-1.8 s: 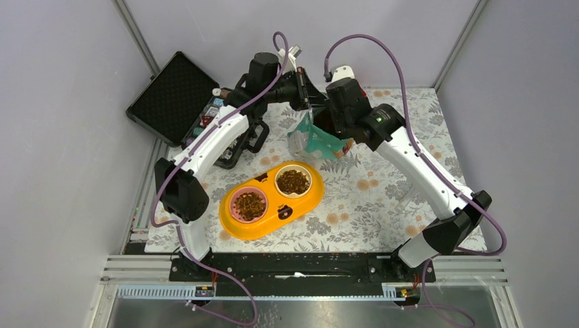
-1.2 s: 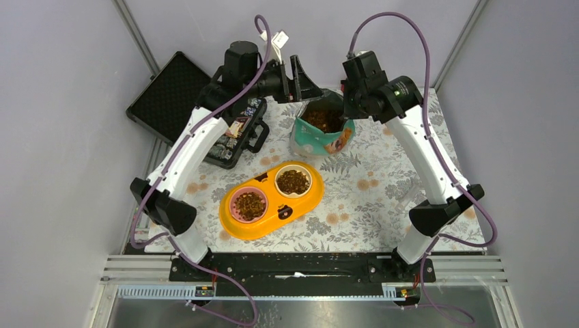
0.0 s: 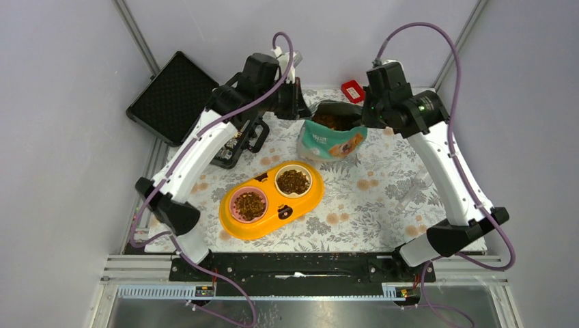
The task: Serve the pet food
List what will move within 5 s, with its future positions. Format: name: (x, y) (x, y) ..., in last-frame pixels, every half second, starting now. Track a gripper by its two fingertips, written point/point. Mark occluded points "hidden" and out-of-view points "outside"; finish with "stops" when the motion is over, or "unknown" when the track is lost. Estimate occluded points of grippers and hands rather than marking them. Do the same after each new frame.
green dog food bag: (333, 130) (354, 148) (366, 158) (370, 161) (370, 161) (370, 161) (370, 164) (368, 165) (365, 163) stops
robot's left gripper: (310, 114)/(310, 114) (330, 110)/(330, 110) (320, 91)/(320, 91) (306, 132)/(318, 143) (326, 123)/(330, 151) (350, 132)/(347, 157) (351, 149)/(351, 149) (344, 140)/(344, 140) (337, 130)/(337, 131) stops
robot's right gripper: (367, 119)/(367, 119) (392, 131)/(392, 131) (410, 158)/(410, 158) (404, 150)/(404, 150) (404, 151)/(404, 151) (404, 152)/(404, 152) (404, 152)/(404, 152) (407, 151)/(407, 151) (399, 143)/(427, 144) (401, 168)/(434, 158) (387, 162)/(407, 151)

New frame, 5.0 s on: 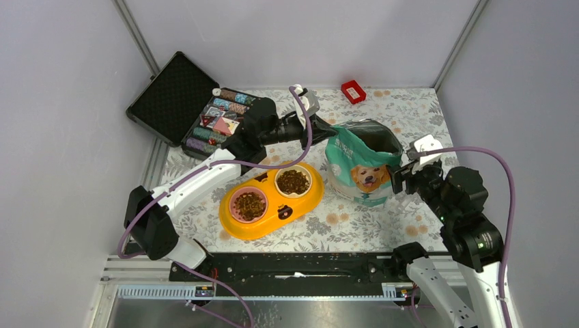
robot's left gripper: (337, 130)/(337, 130) (335, 128)/(335, 128) (334, 128)/(334, 129) (329, 126)/(330, 126) (333, 107)/(333, 107) (323, 78)/(328, 101) (340, 96)/(339, 120) (358, 117)/(351, 130) (354, 117)/(346, 135) (350, 118)/(348, 136) (354, 120)/(351, 132)
robot's right gripper: (387, 164)/(409, 152) (383, 154)/(397, 144) (383, 146)/(383, 146) (395, 147)/(395, 147) (402, 137)/(402, 137) (405, 147)/(405, 147) (402, 149)/(402, 149) stops

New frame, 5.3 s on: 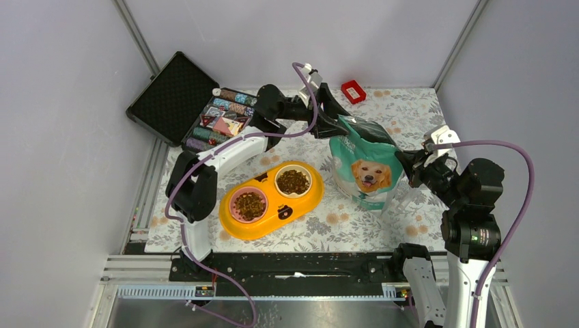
robot's left gripper: (354, 120)/(351, 132) (350, 125)/(350, 125) (342, 129)/(342, 130) (340, 128)/(340, 128) (340, 127)/(340, 128) (340, 127)/(340, 127) (334, 123)/(334, 124) stops
robot's right gripper: (398, 150)/(398, 150) (399, 151)/(399, 151) (400, 149)/(400, 149) (379, 160)/(398, 144) (368, 150)/(381, 136) (377, 145)/(377, 145) (378, 156)/(386, 148) (356, 143)/(370, 124) (343, 143)/(356, 129) (334, 132)/(338, 127) (339, 131)/(339, 131)

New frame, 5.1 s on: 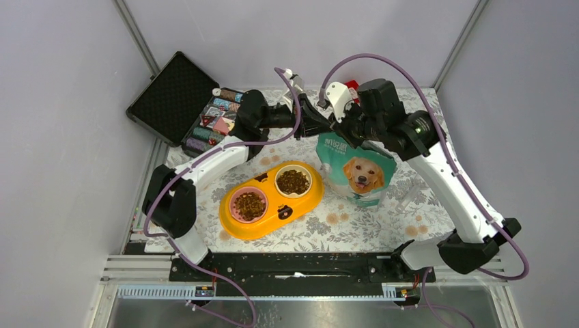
robot's right gripper: (339, 132)/(339, 132) (352, 141)/(354, 138) (358, 153)/(367, 141) (342, 134)/(342, 134) (355, 140)/(356, 139) (349, 144)/(358, 132) (345, 131)/(345, 131) (352, 134)/(352, 134) (362, 143)/(370, 134) (369, 147)/(377, 139) (351, 139)/(357, 132)

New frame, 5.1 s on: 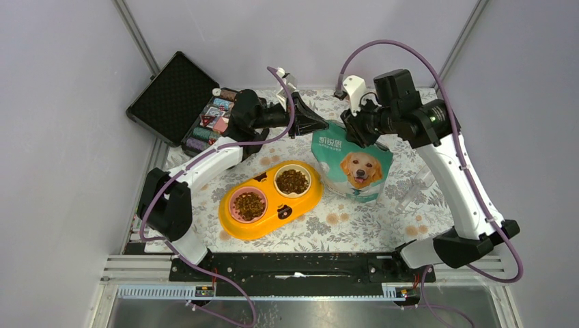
green dog food bag: (351, 161) (351, 161) (351, 160) (351, 159) (351, 159) (351, 159) (345, 157) stops
robot's left gripper: (328, 123)/(328, 123) (328, 123)/(328, 123) (328, 124)/(328, 125) (327, 124)/(327, 124) (326, 123)/(326, 124) (325, 125)/(325, 125) (318, 123)/(318, 124) (316, 121)/(316, 121) (310, 96)/(312, 114) (308, 105)/(308, 127) (321, 121)/(321, 134)
robot's right gripper: (347, 138)/(351, 133) (348, 134)/(348, 134) (370, 141)/(370, 141) (381, 142)/(381, 142) (388, 143)/(388, 143) (389, 145)/(389, 145) (376, 152)/(392, 140) (351, 144)/(357, 137) (359, 142)/(359, 142) stops

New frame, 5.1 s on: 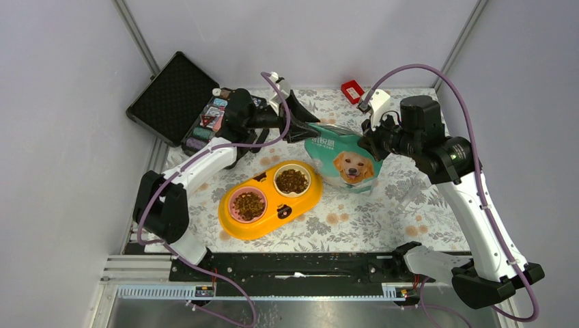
robot's left gripper: (321, 122)/(321, 133) (323, 128)/(323, 128) (328, 127)/(327, 139) (332, 132)/(332, 132) (337, 133)/(336, 142) (338, 134)/(338, 135) stops
robot's right gripper: (360, 142)/(360, 142) (360, 142)/(360, 142) (360, 142)/(360, 142) (361, 143)/(361, 143) (361, 143)/(361, 143) (357, 148)/(365, 139) (341, 142)/(351, 133) (341, 134)/(341, 134) (345, 145)/(351, 138) (349, 140)/(352, 136) (344, 135)/(345, 134)

